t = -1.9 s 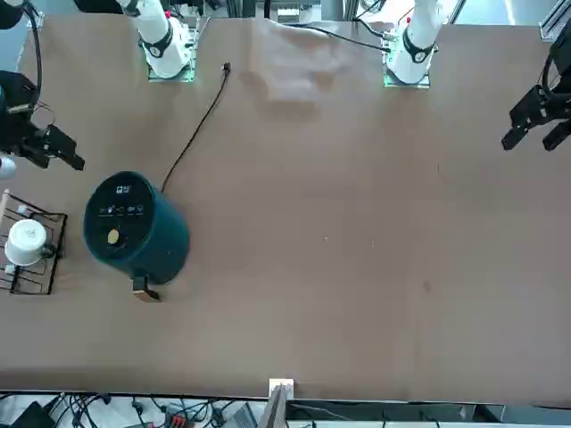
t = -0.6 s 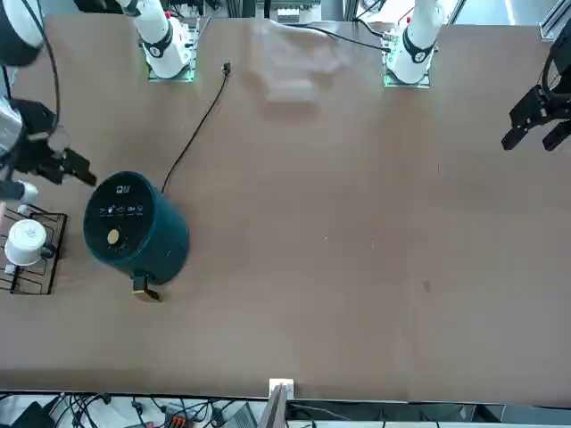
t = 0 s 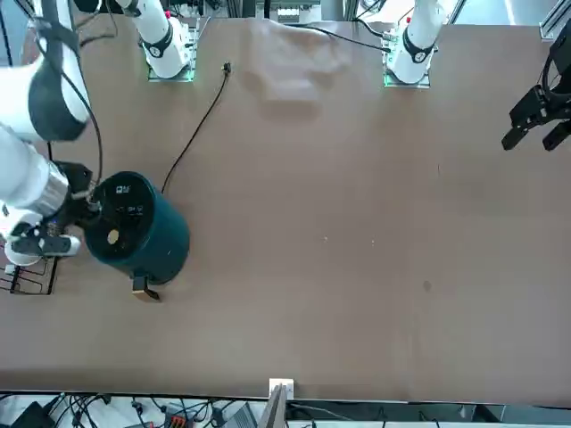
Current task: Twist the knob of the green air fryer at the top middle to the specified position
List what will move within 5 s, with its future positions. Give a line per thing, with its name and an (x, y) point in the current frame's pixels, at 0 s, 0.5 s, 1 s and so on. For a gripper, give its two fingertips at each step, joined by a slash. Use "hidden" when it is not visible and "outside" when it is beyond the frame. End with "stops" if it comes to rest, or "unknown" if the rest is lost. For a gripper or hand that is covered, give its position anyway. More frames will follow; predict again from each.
left gripper: (119, 222)/(92, 224) (127, 235)/(105, 237) (127, 238)/(107, 239) (125, 239)/(108, 240) (124, 239)/(108, 239) (122, 239)/(108, 239) (121, 238)/(108, 238) stops

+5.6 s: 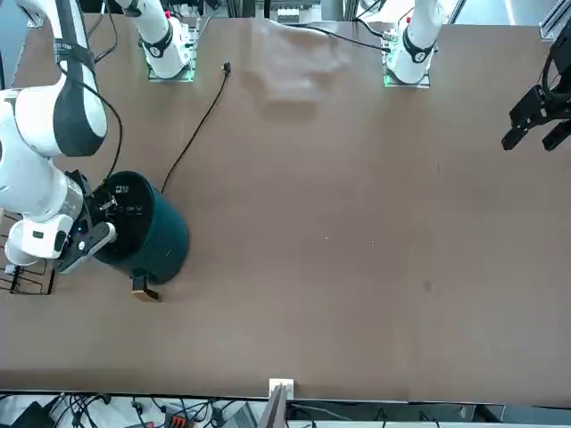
left gripper: (118, 234)/(109, 242) (117, 233)/(109, 242) (117, 232)/(110, 242) (116, 232)/(111, 243) (116, 232)/(112, 243) (115, 231)/(112, 243) (115, 231)/(112, 243) (115, 231)/(112, 243) (117, 228)/(111, 247) (120, 221)/(107, 255) (117, 202)/(96, 238)

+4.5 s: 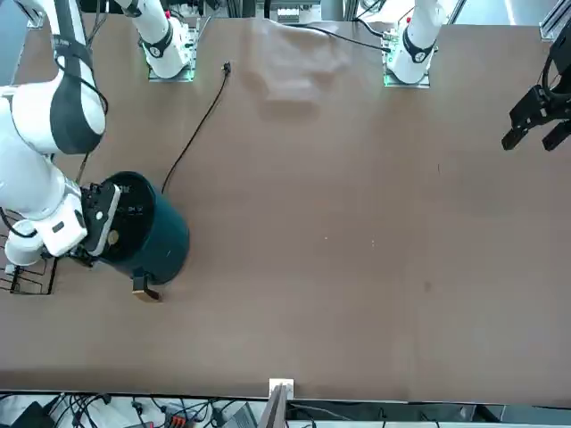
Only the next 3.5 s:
left gripper: (120, 221)/(107, 255) (117, 202)/(96, 238) (108, 193)/(73, 216) (94, 182)/(58, 183) (83, 173)/(47, 166) (76, 168)/(40, 161) (69, 162)/(34, 157) (66, 160)/(30, 155)

